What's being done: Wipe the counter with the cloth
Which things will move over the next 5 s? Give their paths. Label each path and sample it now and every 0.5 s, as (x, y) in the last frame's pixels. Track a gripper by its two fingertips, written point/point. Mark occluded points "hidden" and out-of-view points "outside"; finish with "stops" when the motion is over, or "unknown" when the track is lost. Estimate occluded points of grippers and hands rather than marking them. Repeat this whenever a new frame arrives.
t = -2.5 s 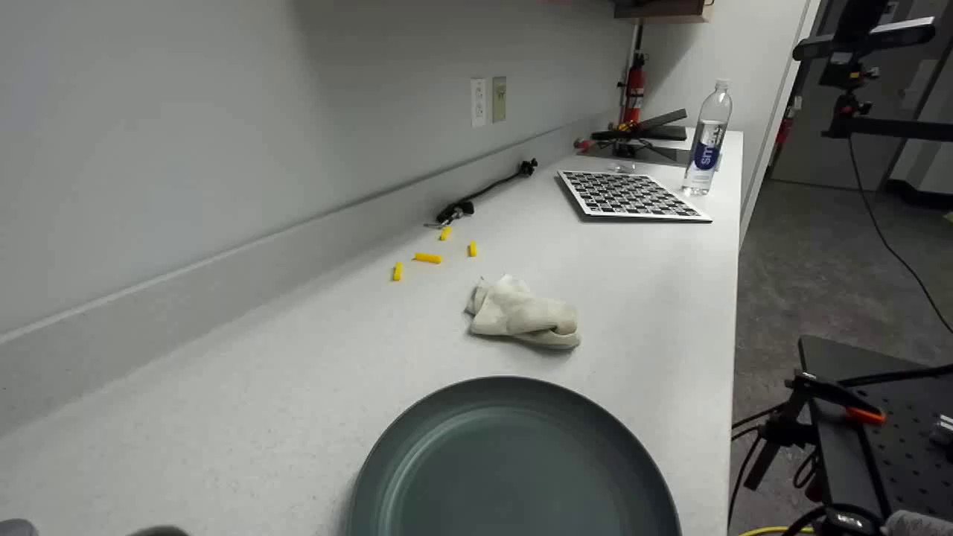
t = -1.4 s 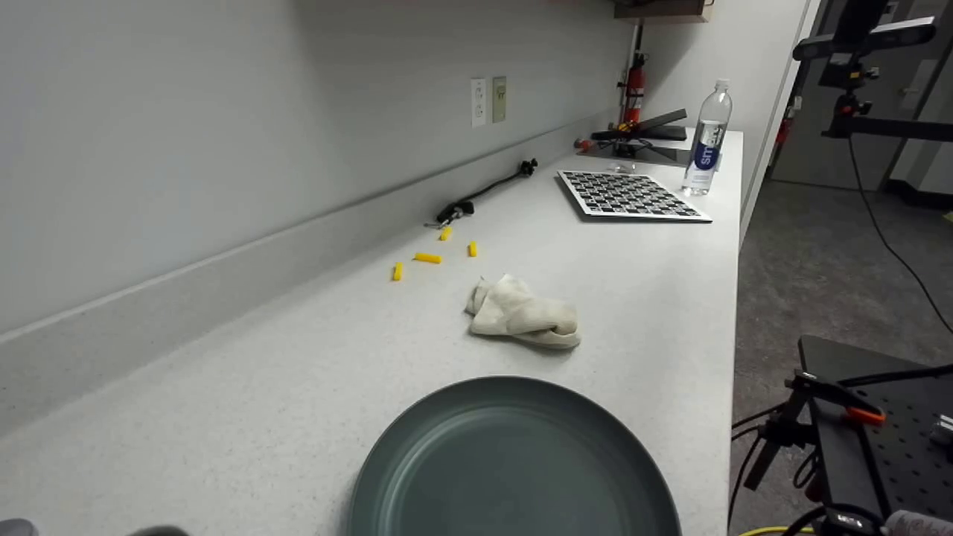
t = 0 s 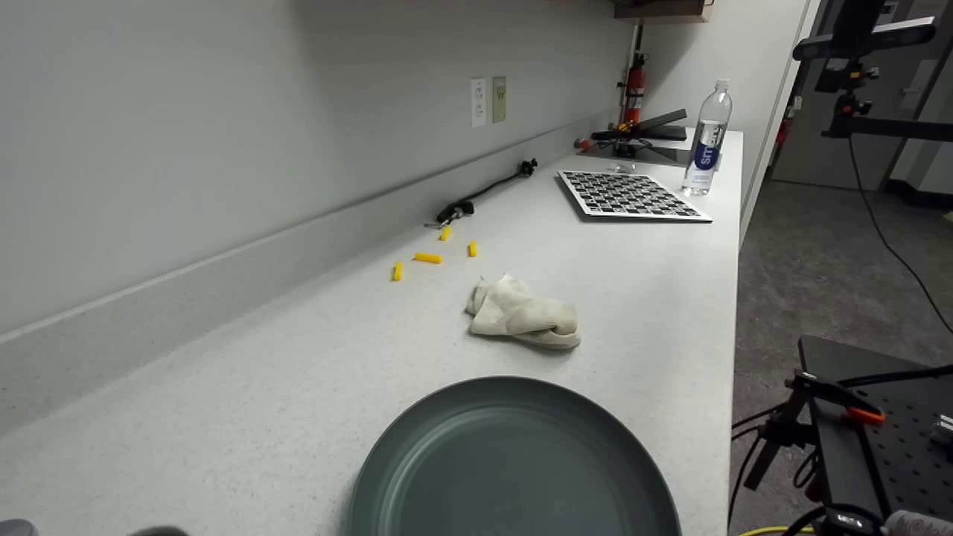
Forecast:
gripper: (835, 72)/(826, 90) (832, 72)/(826, 90) (805, 95)/(809, 110) (749, 125)/(754, 136) (729, 152)/(736, 164) (729, 156)/(735, 167) (661, 181)/(659, 196) (585, 218)/(573, 239) (562, 271)/(547, 298) (552, 297)/(535, 326) (534, 298)/(514, 327)

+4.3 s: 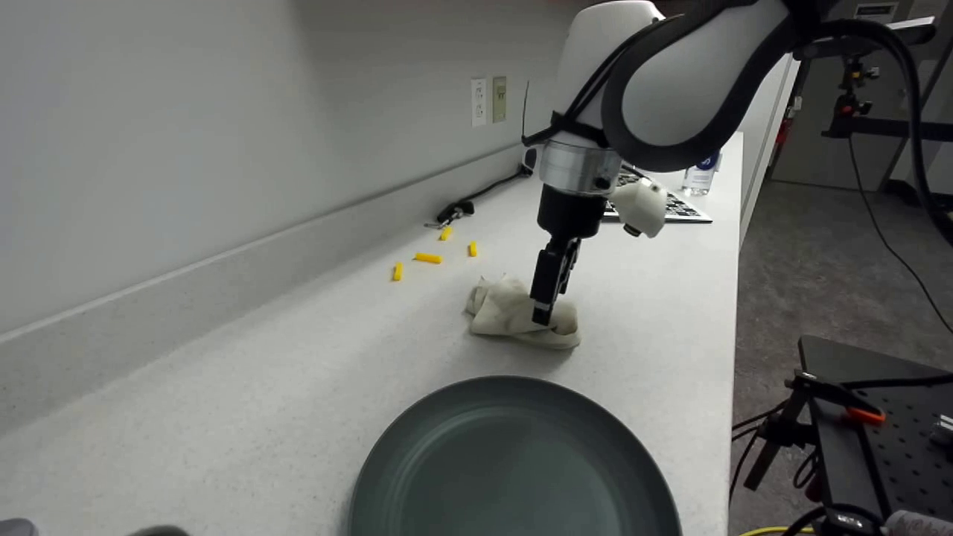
white cloth: (521, 314) (521, 314) (515, 321) (509, 329) (503, 339) (514, 320) (549, 274) (544, 274) (541, 278) (539, 282) (546, 278)
gripper: (558, 293)/(542, 322) (537, 297)/(518, 326) (535, 311)/(519, 335) (524, 320)/(519, 327) (504, 347)/(502, 351) (521, 326)/(519, 330) (556, 274)/(553, 277) (555, 269)/(552, 271) (510, 325)/(507, 328) (514, 316)/(511, 319) (561, 269)/(558, 271)

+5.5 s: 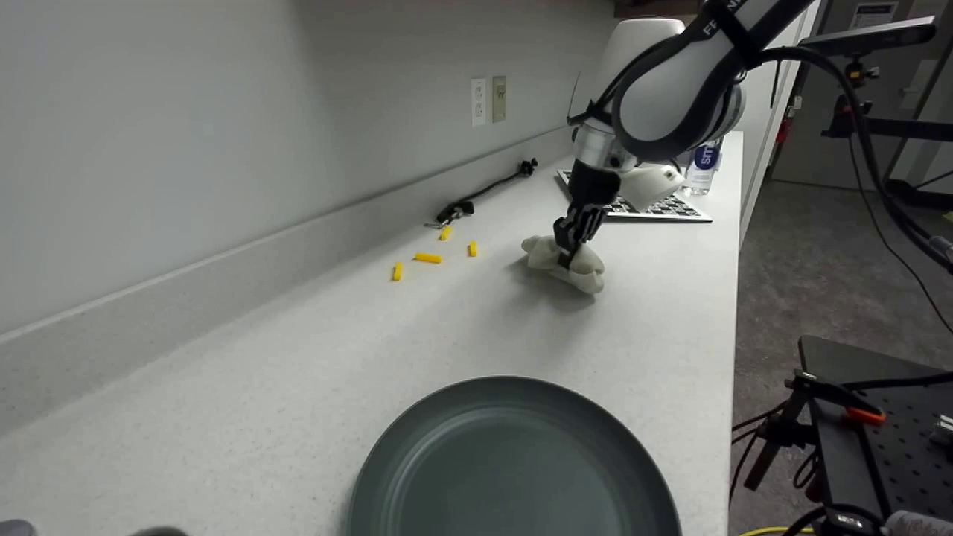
white cloth: (564, 264) (530, 316) (534, 322) (584, 287) (618, 287) (599, 328) (593, 356) (621, 314) (648, 317) (660, 334) (641, 342)
gripper: (569, 265)/(566, 267) (531, 325)/(528, 328) (533, 326)/(531, 330) (596, 285)/(593, 287) (631, 284)/(628, 286) (600, 338)/(598, 342) (597, 362)/(596, 367) (631, 316)/(629, 319) (668, 301)/(666, 304) (663, 340)/(662, 344) (647, 350)/(647, 355)

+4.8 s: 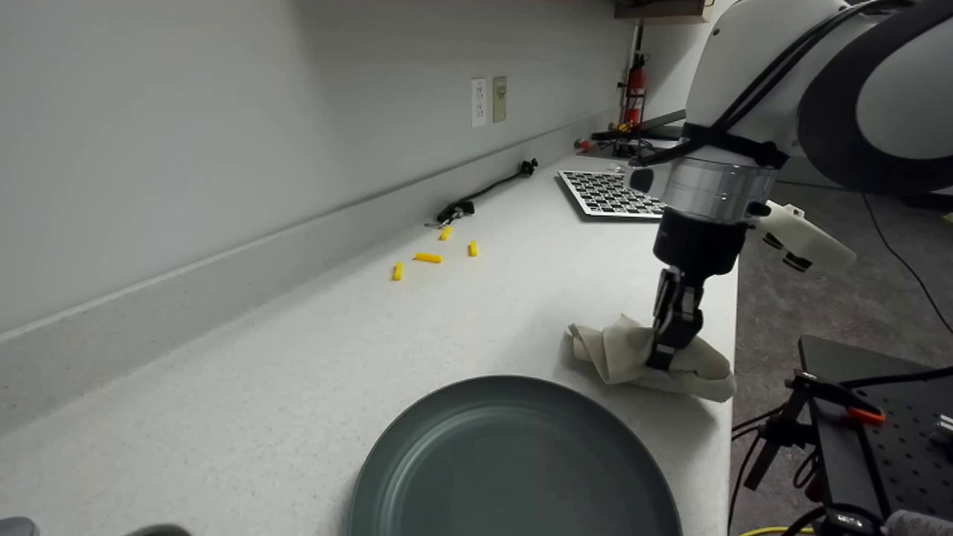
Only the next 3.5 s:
white cloth: (651, 360) (626, 316) (587, 314) (548, 315) (520, 316) stops
gripper: (656, 361)/(657, 366) (631, 319)/(630, 323) (583, 279)/(581, 282) (537, 266)/(530, 275) (545, 245)/(529, 263) (579, 186)/(571, 197) (620, 133)/(621, 136) (636, 130)/(641, 131)

